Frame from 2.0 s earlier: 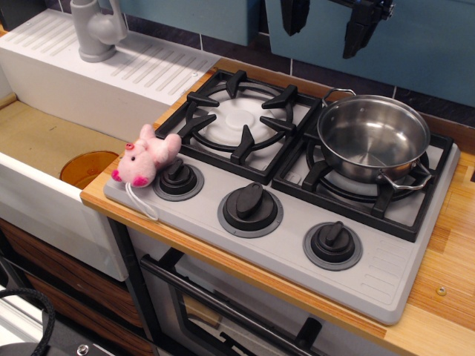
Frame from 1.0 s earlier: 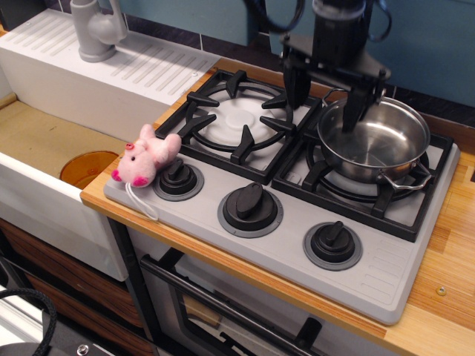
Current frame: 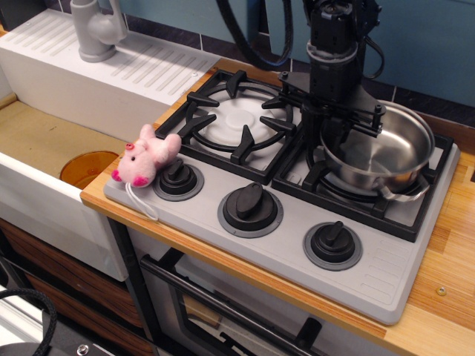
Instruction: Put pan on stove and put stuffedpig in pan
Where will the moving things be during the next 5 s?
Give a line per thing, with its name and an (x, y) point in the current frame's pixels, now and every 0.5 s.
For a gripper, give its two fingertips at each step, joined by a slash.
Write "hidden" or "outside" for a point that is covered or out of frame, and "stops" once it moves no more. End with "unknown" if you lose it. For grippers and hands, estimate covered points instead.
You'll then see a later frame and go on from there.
steel pan: (377, 146) (369, 129) (365, 88) (300, 40) (281, 37) (261, 67) (251, 89) (249, 96) stops
black robot gripper: (313, 147)/(329, 152) (308, 119)/(321, 124) (305, 72)/(317, 77) (250, 30)/(260, 35) (230, 28)/(240, 33) (214, 57)/(225, 62) (209, 77)/(218, 82) (205, 67)/(231, 83) (203, 55)/(240, 78) (210, 52)/(246, 75) (210, 53)/(246, 77)

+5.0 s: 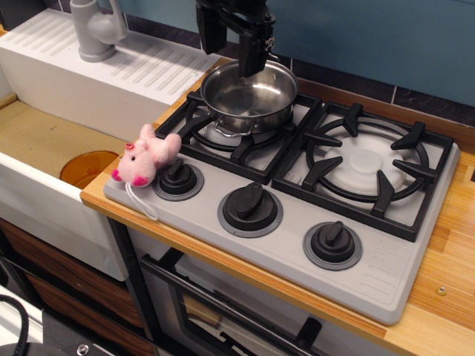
pink stuffed pig: (146, 156) (146, 156) (146, 156) (146, 156) (146, 156) (136, 150) (137, 148) (128, 122) (151, 47) (199, 40) (234, 73)
black robot gripper: (210, 53)/(246, 77) (153, 63)/(188, 91) (106, 108)/(142, 138) (117, 134)/(151, 165) (131, 147)/(165, 177) (133, 148)/(163, 172) (134, 150)/(159, 171) (121, 122)/(146, 143) (145, 53)/(169, 72) (194, 48)/(218, 63) (216, 39)/(255, 62)

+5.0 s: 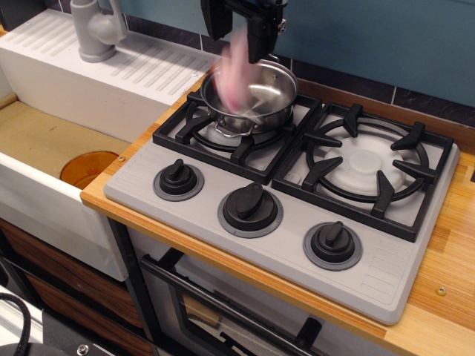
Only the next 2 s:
pink stuffed pig: (234, 73) (252, 94) stops
black robot gripper: (216, 39)/(255, 62) (218, 46)/(257, 71) (216, 50)/(257, 75) (223, 46)/(264, 71) (228, 48)/(271, 73)

